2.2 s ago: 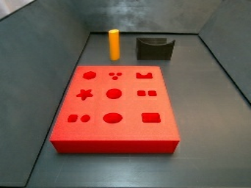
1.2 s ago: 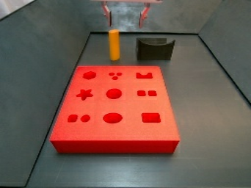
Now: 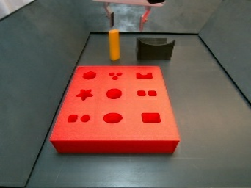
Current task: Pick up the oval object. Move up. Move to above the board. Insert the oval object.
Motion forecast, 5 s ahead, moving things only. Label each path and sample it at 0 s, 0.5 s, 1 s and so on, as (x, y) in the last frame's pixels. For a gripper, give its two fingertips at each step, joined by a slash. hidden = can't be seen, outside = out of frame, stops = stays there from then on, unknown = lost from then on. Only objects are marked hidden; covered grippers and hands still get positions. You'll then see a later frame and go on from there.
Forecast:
orange oval peg: (114, 45) (114, 45) (114, 45) (114, 45) (114, 44) (114, 44) (114, 42) (115, 31) (121, 14) (124, 7) (126, 1)
gripper: (139, 30)/(114, 27) (137, 31)/(112, 27) (131, 39)/(108, 34) (125, 42)/(103, 37) (119, 42)/(109, 40) (120, 41)/(110, 38) (120, 41)/(110, 38) (119, 28)/(109, 26) (130, 6)/(118, 4) outside outside

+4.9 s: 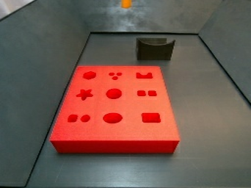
orange oval peg: (126, 1) (124, 0) (121, 0) (120, 0) (122, 4) (138, 19) (147, 47) (139, 70) (127, 62) (123, 66) (122, 67)
gripper: outside outside outside outside outside (153, 9)/(132, 8) (158, 40)/(138, 39) (151, 66)/(133, 65) (138, 58)/(119, 58) (135, 62)/(116, 63) (133, 62)/(114, 62)

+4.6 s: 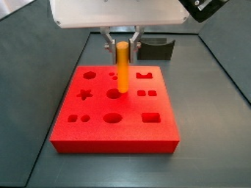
orange oval peg: (123, 67) (122, 67) (121, 67) (120, 69) (119, 73) (112, 73) (110, 73) (110, 73) (114, 73) stops
gripper: (134, 62)/(115, 63) (133, 62)/(114, 63) (133, 61)/(114, 62) (131, 64)/(113, 65) (130, 69)/(111, 69) (125, 69)/(107, 70) (121, 70)/(102, 70) (121, 70)/(102, 71) (125, 69)/(106, 70) (126, 71)/(107, 72) (124, 71)/(105, 72)

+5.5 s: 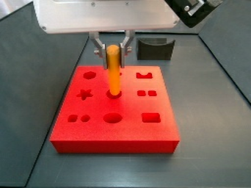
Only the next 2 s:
orange oval peg: (114, 70) (113, 72) (112, 75) (115, 81) (120, 87)
red board with shaped holes: (115, 109) (115, 109) (115, 109) (117, 109) (120, 109)
gripper: (125, 67)/(106, 68) (125, 67)/(106, 69) (123, 71)/(105, 73) (126, 78)/(108, 80) (131, 90)/(114, 91)

